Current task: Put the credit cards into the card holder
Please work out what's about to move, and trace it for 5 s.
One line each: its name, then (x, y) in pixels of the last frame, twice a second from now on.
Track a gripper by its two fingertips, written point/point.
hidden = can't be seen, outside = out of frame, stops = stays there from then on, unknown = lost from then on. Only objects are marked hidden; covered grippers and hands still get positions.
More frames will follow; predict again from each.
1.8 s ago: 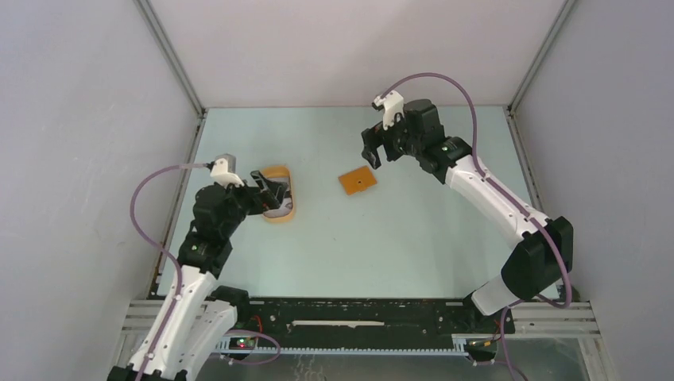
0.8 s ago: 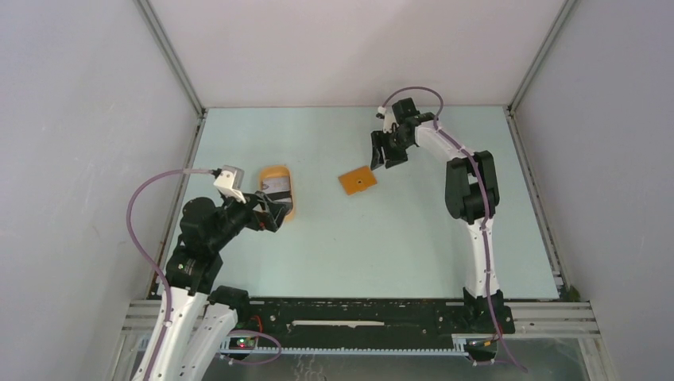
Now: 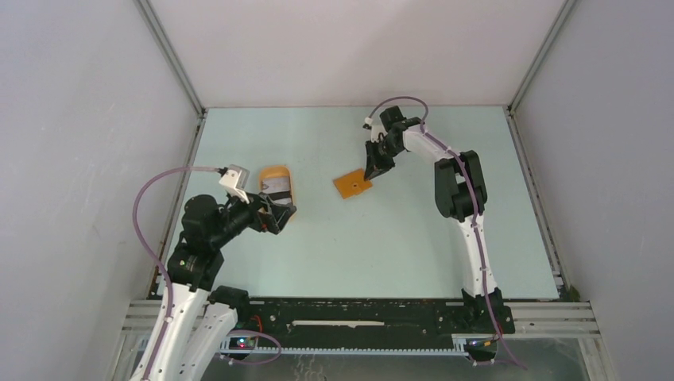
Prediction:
orange card holder: (353, 183) (360, 209) (366, 234) (371, 256) (364, 262) (363, 263) (361, 247) (357, 231) (353, 225) stops
robot's left gripper: (272, 198)/(295, 206) (300, 211)/(317, 221) (328, 248)/(342, 257) (336, 251)/(351, 261) (352, 256)/(362, 269) (359, 261)/(359, 261) (359, 252)/(359, 252) (356, 227)/(356, 227) (350, 224)/(350, 224) stops
robot's right gripper: (367, 179)/(367, 179) (368, 211)/(368, 211) (378, 245)/(378, 245) (376, 241)/(376, 241) (368, 249)/(368, 249) (367, 252)/(366, 248) (374, 238)/(373, 221) (367, 230)/(373, 216) (357, 227)/(365, 218) (359, 223)/(364, 219) (360, 221)/(360, 221)

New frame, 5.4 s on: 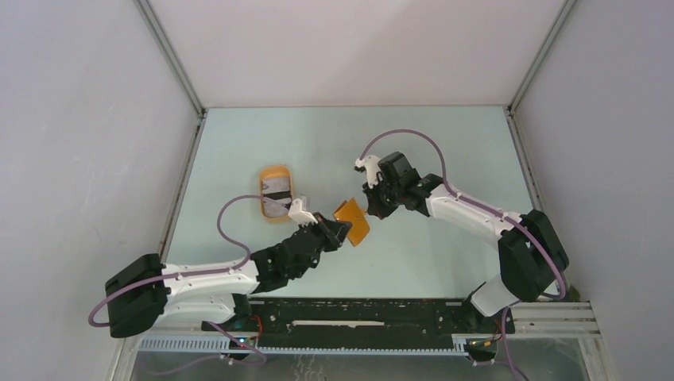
orange card holder: (352, 222) (356, 228) (363, 227) (364, 225) (365, 225) (364, 223) (362, 221) (360, 227) (359, 233) (361, 237) (363, 239)
robot's left gripper: (349, 223)/(349, 223) (347, 227)/(349, 227) (342, 231)/(352, 231) (325, 228)/(345, 231) (342, 226)/(362, 232) (355, 224)/(372, 229) (351, 227)/(351, 227) (341, 240)/(341, 240) (337, 252)/(337, 252) stops
robot's right gripper: (370, 212)/(370, 212) (381, 215)/(381, 215) (382, 221)/(382, 221) (379, 227)/(379, 227) (380, 227)/(380, 227) (380, 226)/(380, 226) (386, 223)/(386, 223) (397, 224)/(397, 224) (397, 223)/(397, 223) (391, 208)/(395, 203) (369, 231)/(369, 231)

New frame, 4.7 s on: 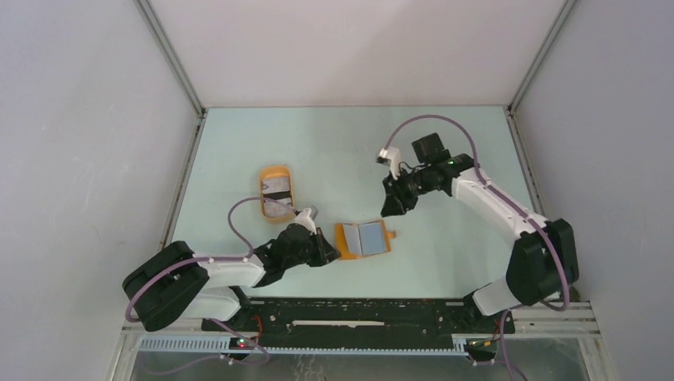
orange oval tray: (277, 194) (277, 194) (277, 194) (277, 194) (277, 194) (277, 194) (277, 194) (277, 194) (277, 194) (278, 194) (293, 203)
robot's left gripper: (340, 254)/(340, 254) (339, 252)/(343, 251) (329, 239)/(337, 240) (343, 246)/(350, 247) (335, 227)/(344, 230) (306, 216)/(327, 220) (282, 213)/(304, 205) (276, 193)/(298, 187) (286, 189)/(297, 187) (293, 195)/(295, 195) (306, 207)/(306, 207)
robot's right gripper: (382, 214)/(384, 210) (359, 238)/(359, 238) (353, 242)/(353, 241) (358, 231)/(359, 231) (359, 233)/(359, 233) (350, 242)/(351, 242) (352, 238)/(353, 237) (354, 235)/(355, 234) (356, 233)/(357, 231) (358, 229)/(359, 228) (360, 224)/(361, 222)

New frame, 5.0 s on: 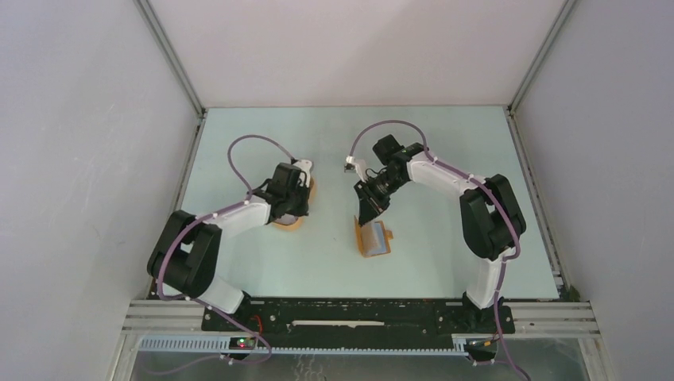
orange oval tray: (294, 203) (308, 217) stops
robot's left gripper: (308, 209)/(308, 209) (322, 231)/(324, 231) (304, 214)/(322, 218) (277, 208)/(300, 207) (255, 205)/(282, 203) (241, 211)/(270, 208) (242, 211)/(271, 208) (243, 211)/(271, 209) (243, 211)/(271, 209) (245, 211)/(273, 209) (270, 221)/(290, 214)
robot's right gripper: (360, 223)/(362, 222) (364, 217)/(365, 216) (358, 203)/(360, 200) (322, 182)/(332, 165) (302, 205)/(313, 190) (310, 210)/(322, 194) (311, 215)/(324, 199) (313, 214)/(322, 201) stops

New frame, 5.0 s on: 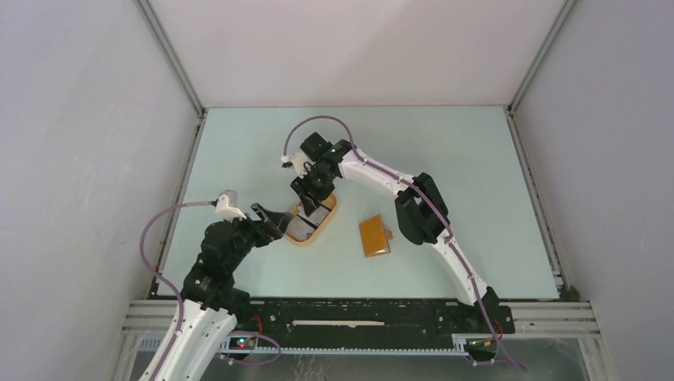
robot's left gripper: (271, 221)/(290, 214) (283, 214)/(296, 204) (287, 212)/(296, 197) (291, 217)/(296, 203) (297, 211)/(300, 200) (300, 208)/(302, 201) stops

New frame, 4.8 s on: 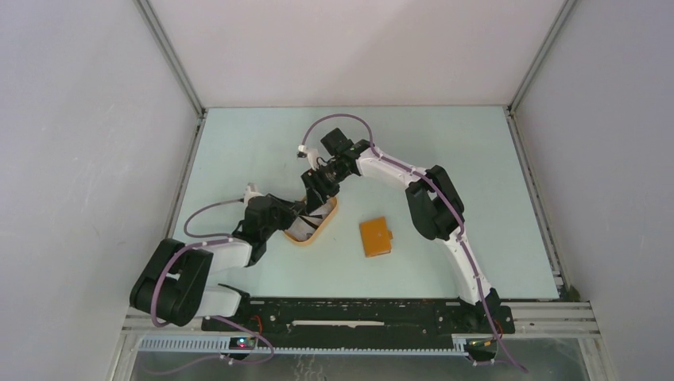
black credit card: (311, 214) (305, 209) (299, 204) (331, 227) (352, 242) (358, 241) (360, 240) (361, 228) (362, 225) (361, 226) (354, 230)
robot's left gripper: (301, 206)/(302, 205) (300, 204)/(300, 204) (290, 197)/(290, 197) (331, 224)/(331, 224) (351, 238)/(351, 238) (355, 234)/(355, 234) (345, 218)/(351, 234) (341, 218)/(346, 229) (348, 214)/(350, 221) (355, 218)/(355, 218) (346, 220)/(346, 220)
robot's right gripper: (308, 211)/(316, 204) (308, 212)/(316, 205) (313, 202)/(317, 192) (356, 234)/(355, 213) (366, 246)/(364, 228) (362, 246)/(360, 237) (362, 238)/(362, 238) (365, 227)/(365, 227) (365, 226)/(365, 226) (364, 226)/(364, 226) (378, 219)/(379, 214)

